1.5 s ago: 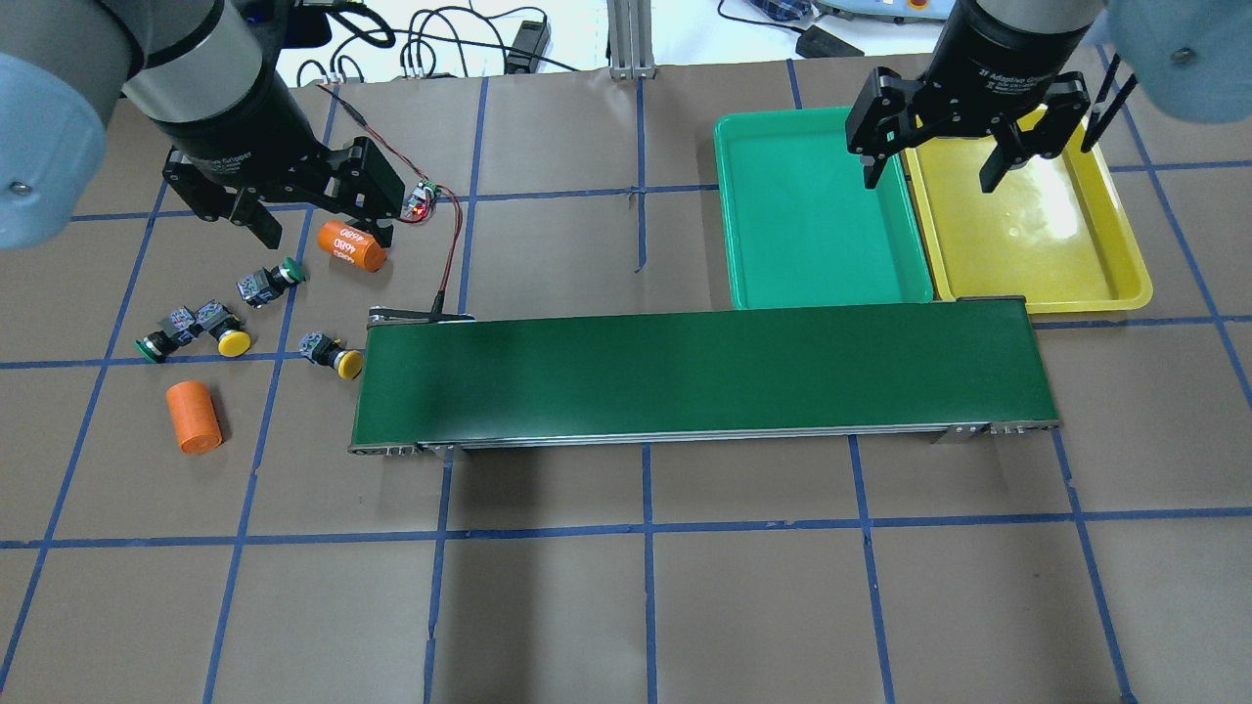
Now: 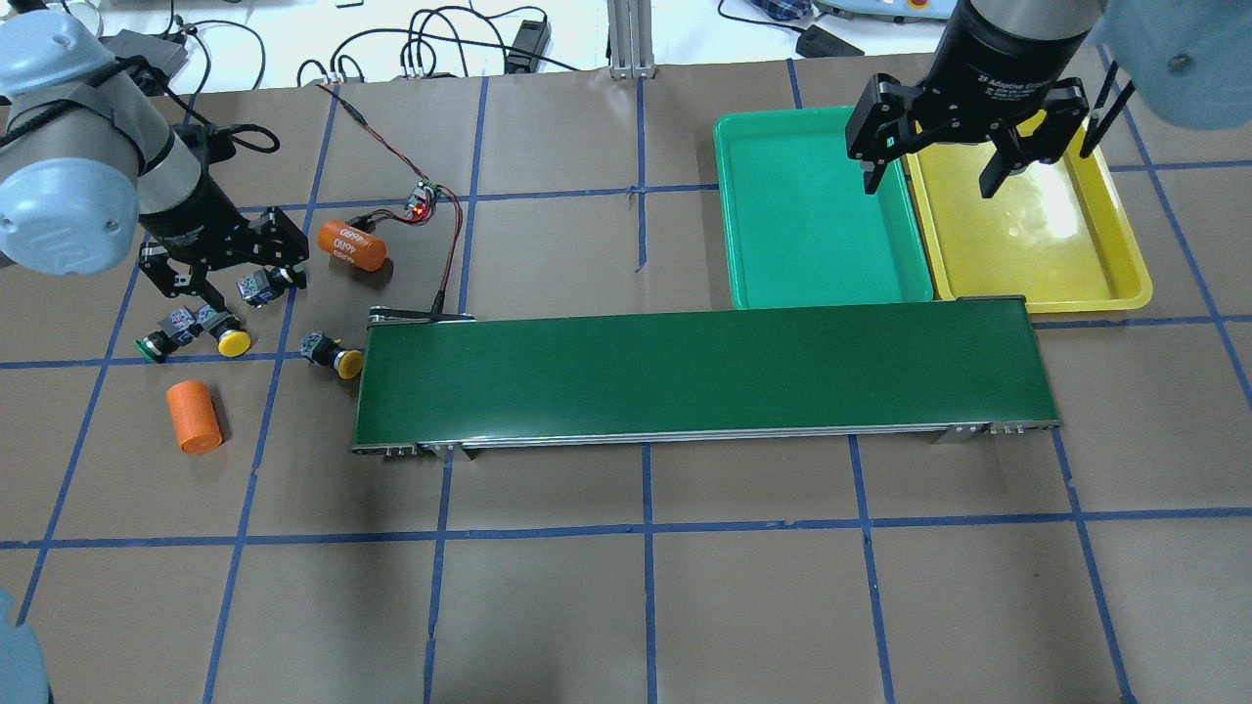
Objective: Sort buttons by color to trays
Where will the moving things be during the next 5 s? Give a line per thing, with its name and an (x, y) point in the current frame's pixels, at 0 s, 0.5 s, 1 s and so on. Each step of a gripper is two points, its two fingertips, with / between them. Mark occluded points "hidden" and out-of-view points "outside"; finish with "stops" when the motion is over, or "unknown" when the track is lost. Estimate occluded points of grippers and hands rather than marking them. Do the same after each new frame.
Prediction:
yellow push button: (331, 354) (331, 354) (331, 354) (330, 355) (329, 357) (314, 349) (318, 325) (360, 334) (415, 359) (451, 373) (467, 372)
robot's left gripper: (227, 305)/(302, 284) (241, 333)/(310, 309) (263, 349)/(327, 321) (274, 363)/(337, 335) (293, 371)/(350, 343) (304, 359)/(334, 345) (292, 329)/(325, 317) (384, 331)/(420, 331) (426, 352)/(459, 359) (431, 363)/(468, 372) (394, 286)/(465, 290)

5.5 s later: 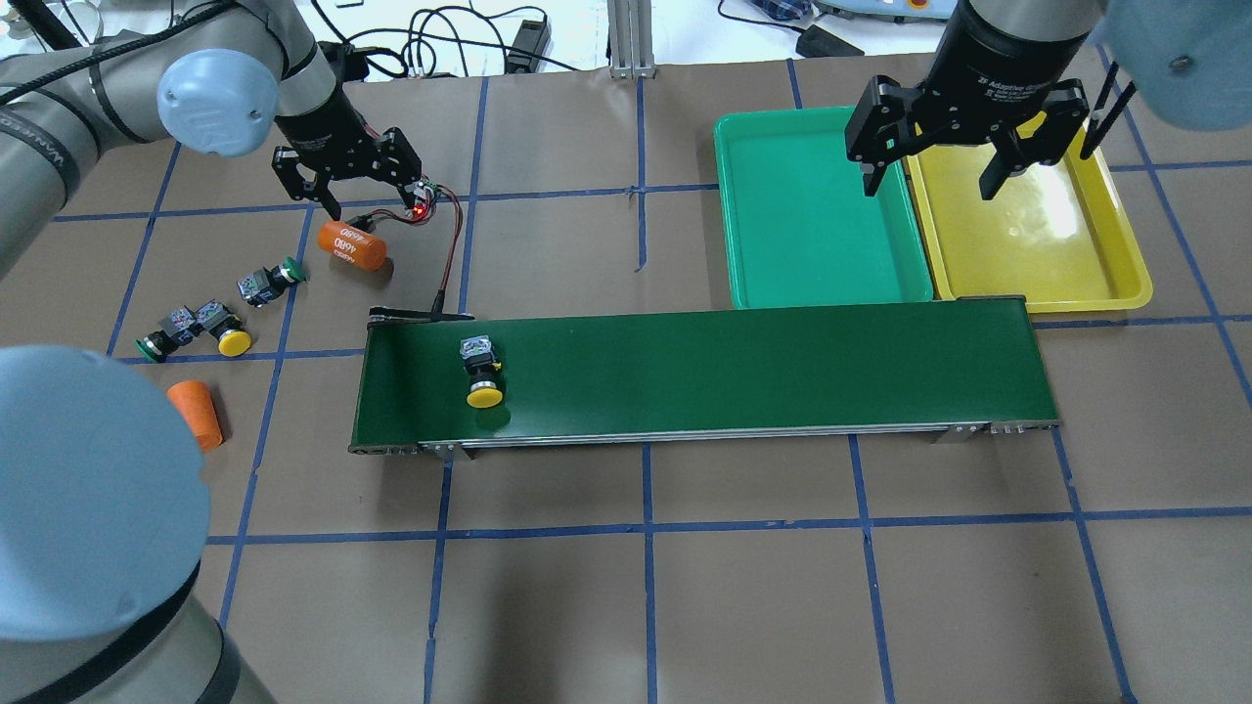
yellow push button: (481, 372) (497, 372) (512, 370) (528, 370) (544, 370) (561, 370) (575, 369) (589, 368) (606, 368) (622, 367) (638, 366)
orange cylinder with white print: (352, 244) (352, 244) (353, 244) (358, 244) (358, 239) (336, 233) (362, 275) (400, 330) (418, 355) (434, 373) (439, 370)
robot's left gripper: (342, 219)/(410, 207) (325, 260)/(386, 235) (324, 258)/(380, 229) (342, 260)/(394, 230) (354, 260)/(385, 244) (329, 254)/(364, 239) (355, 302)/(397, 293) (396, 356)/(437, 338) (431, 396)/(462, 367) (435, 400)/(462, 369) (408, 396)/(457, 343)

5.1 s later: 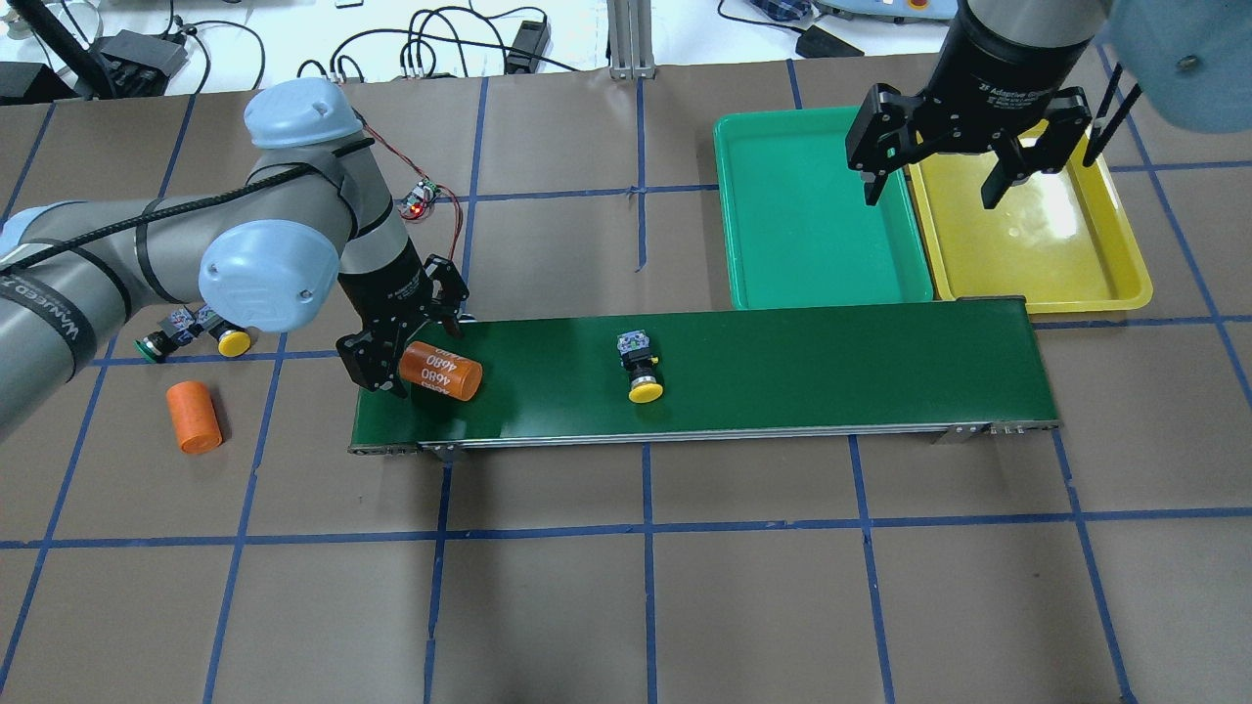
yellow push button: (640, 366) (658, 366) (674, 365) (689, 364) (705, 364) (719, 364) (735, 363) (752, 362) (768, 360) (786, 360) (802, 360)
orange cylinder with white print: (440, 370) (460, 362) (475, 366) (489, 366) (505, 365) (520, 364) (535, 364) (550, 364) (567, 364) (584, 364) (601, 367)
plain orange cylinder: (194, 417) (194, 417) (194, 417) (194, 417) (192, 417) (188, 419) (216, 403) (257, 389) (364, 385) (448, 378) (468, 367)
robot's left gripper: (401, 392)/(453, 339) (277, 367)/(351, 332) (164, 391)/(240, 365) (152, 402)/(222, 391) (150, 417)/(215, 411) (171, 423)/(219, 418) (189, 404)/(224, 397) (243, 392)/(280, 374) (356, 397)/(387, 369) (436, 397)/(457, 365) (405, 376)/(448, 327)
robot's right gripper: (874, 196)/(981, 200) (874, 197)/(981, 202) (874, 198)/(981, 202) (874, 198)/(981, 203) (874, 198)/(981, 202) (874, 198)/(981, 203) (874, 198)/(982, 203) (877, 200)/(985, 205) (885, 225)/(995, 231) (873, 289)/(972, 292) (850, 337)/(937, 338)

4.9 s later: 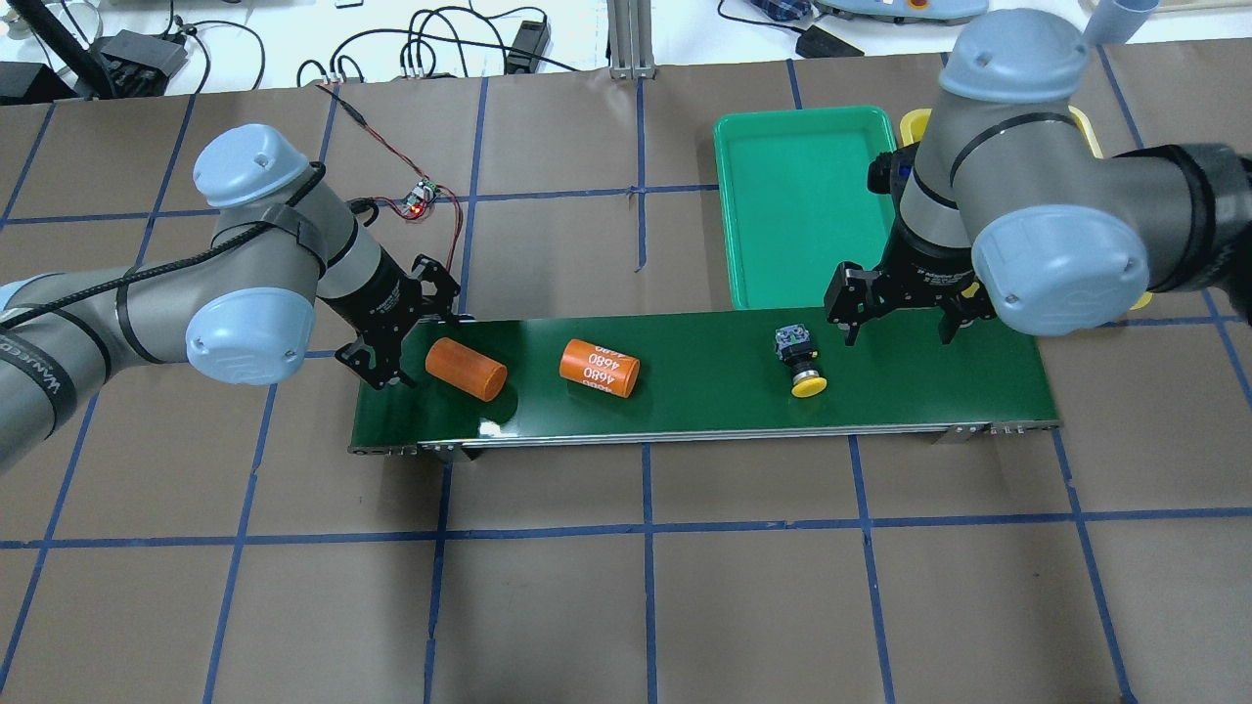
yellow push button: (800, 360) (816, 360) (834, 360) (853, 360) (860, 346) (899, 275) (977, 220) (1038, 222) (1046, 236) hidden hidden
orange cylinder with white print: (599, 368) (615, 364) (632, 363) (649, 362) (666, 362) (683, 361) (699, 360) (716, 360) (734, 360) (751, 359) (769, 358)
plain orange cylinder: (466, 368) (482, 366) (498, 366) (514, 366) (531, 364) (548, 363) (564, 362) (581, 362) (597, 363) (614, 362) (632, 361)
yellow push button: hidden (223, 329) (223, 329) (223, 329) (221, 330) (221, 329) (221, 329) (226, 327) (217, 322) (299, 338) (407, 359)
robot's left gripper: (418, 381)/(455, 333) (313, 346)/(375, 305) (233, 289)/(300, 273) (208, 322)/(270, 313) (203, 342)/(262, 332) (207, 329)/(265, 319) (209, 332)/(266, 321) (224, 331)/(254, 325) (218, 326)/(248, 318) (279, 347)/(310, 331) (417, 375)/(444, 353)
robot's right gripper: (854, 333)/(941, 333) (836, 357)/(916, 358) (826, 365)/(902, 366) (828, 362)/(889, 363) (848, 355)/(875, 355) (886, 264)/(914, 263) (970, 211)/(996, 211) (1033, 231)/(1056, 231) (1039, 224)/(1097, 223) (994, 254)/(1075, 254) (952, 318)/(1033, 317)

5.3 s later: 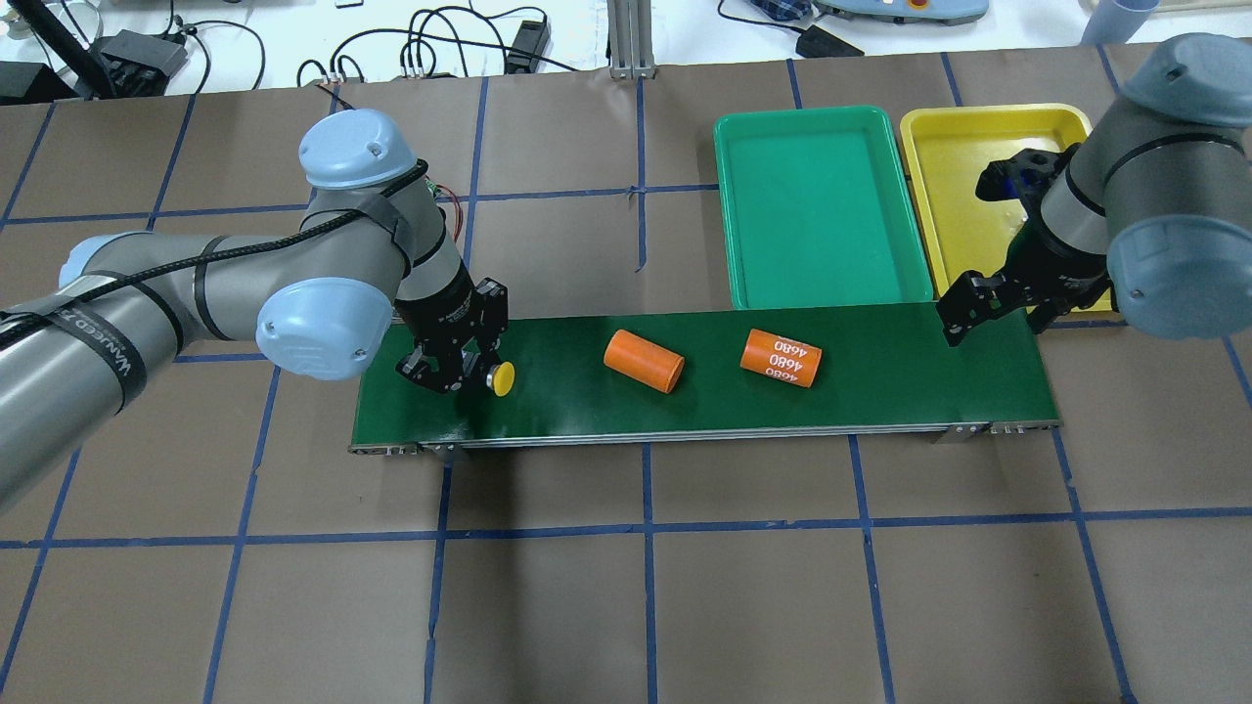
orange cylinder with white print: (780, 358) (797, 358) (814, 358) (831, 358) (848, 356) (864, 356) (880, 356) (894, 356) (910, 358) (926, 360) (943, 362)
plain orange cylinder: (644, 360) (659, 362) (675, 363) (690, 362) (707, 360) (723, 360) (740, 360) (756, 360) (772, 359) (788, 358) (805, 358)
yellow push button: (479, 374) (498, 372) (516, 372) (532, 372) (548, 371) (564, 370) (579, 370) (595, 369) (612, 368) (627, 368) (642, 368)
green push button: hidden hidden hidden (272, 282) (272, 282) (272, 282) (271, 281) (279, 284) (349, 310) (424, 341) (484, 375)
robot's left gripper: (468, 389)/(491, 365) (450, 379)/(499, 330) (292, 333)/(360, 301) (233, 288)/(297, 293) (233, 258)/(273, 294) (247, 258)/(274, 301) (265, 270)/(283, 299) (265, 278)/(276, 297) (306, 299)/(315, 321) (421, 332)/(427, 360) (484, 368)/(489, 400)
robot's right gripper: (952, 335)/(1030, 327) (957, 342)/(1030, 324) (966, 348)/(1023, 309) (981, 354)/(1003, 292) (981, 368)/(981, 300) (967, 379)/(961, 311) (941, 392)/(931, 324) (926, 398)/(912, 331) stops

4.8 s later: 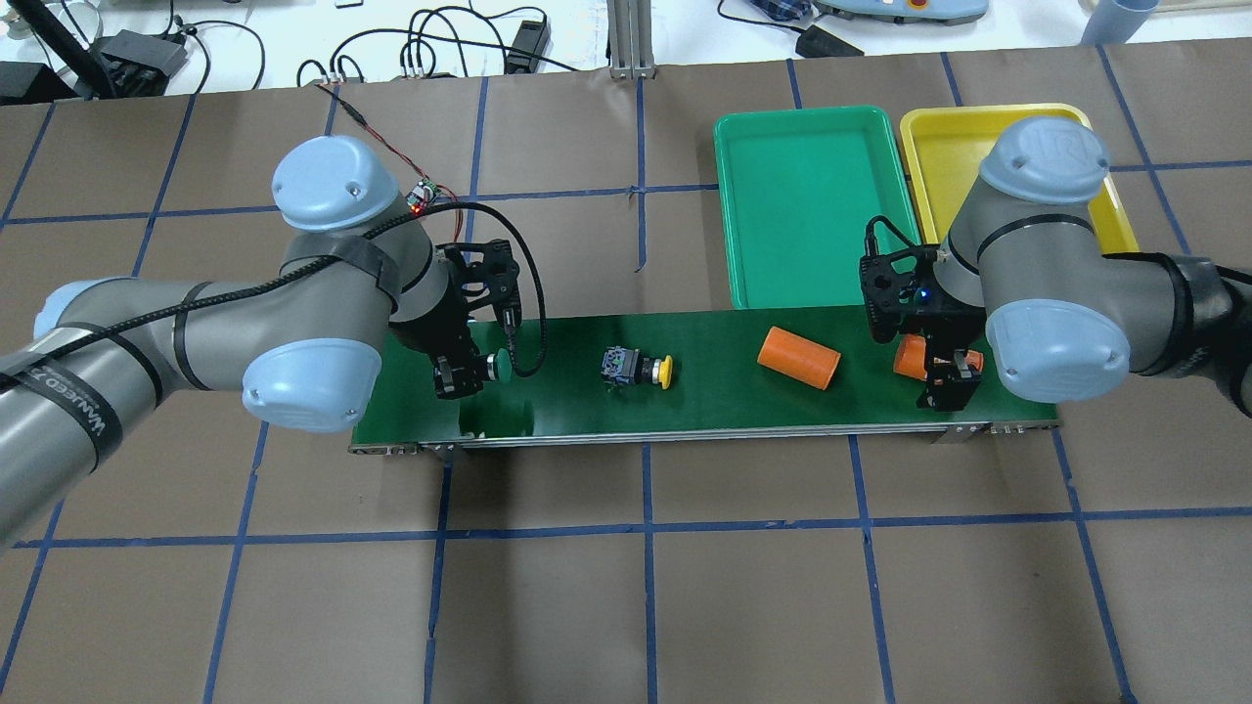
orange cylinder with white print: (937, 362) (951, 362) (968, 362) (984, 362) (994, 362) hidden hidden hidden (1131, 434) (1129, 440) (1128, 448)
plain orange cylinder: (798, 358) (814, 358) (832, 357) (849, 356) (865, 357) (879, 360) (894, 363) (921, 367) (954, 371) (967, 370) (976, 367)
yellow push button: (636, 368) (652, 368) (669, 367) (687, 366) (704, 365) (720, 365) (737, 364) (753, 364) (769, 364) (786, 362) (802, 361)
green push button: (475, 368) (497, 385) (515, 386) (534, 384) (551, 383) (568, 382) (584, 382) (600, 381) (617, 380) (633, 379) (650, 378)
green push button: hidden (166, 336) (166, 336) (166, 336) (167, 336) (167, 336) (168, 336) (189, 323) (219, 303) (299, 324) (394, 356)
robot's left gripper: (470, 357)/(474, 386) (482, 353)/(492, 399) (369, 291)/(400, 350) (212, 296)/(260, 333) (152, 305)/(194, 341) (147, 300)/(181, 341) (157, 316)/(187, 354) (172, 326)/(186, 344) (214, 300)/(225, 322) (324, 325)/(333, 351) (427, 357)/(435, 386)
robot's right gripper: (924, 400)/(910, 333) (917, 400)/(902, 333) (916, 400)/(900, 333) (914, 401)/(899, 334) (911, 401)/(896, 335) (907, 402)/(892, 335) (897, 401)/(881, 334) (895, 399)/(880, 333) (886, 400)/(870, 333) (878, 403)/(862, 337) (852, 390)/(839, 326)

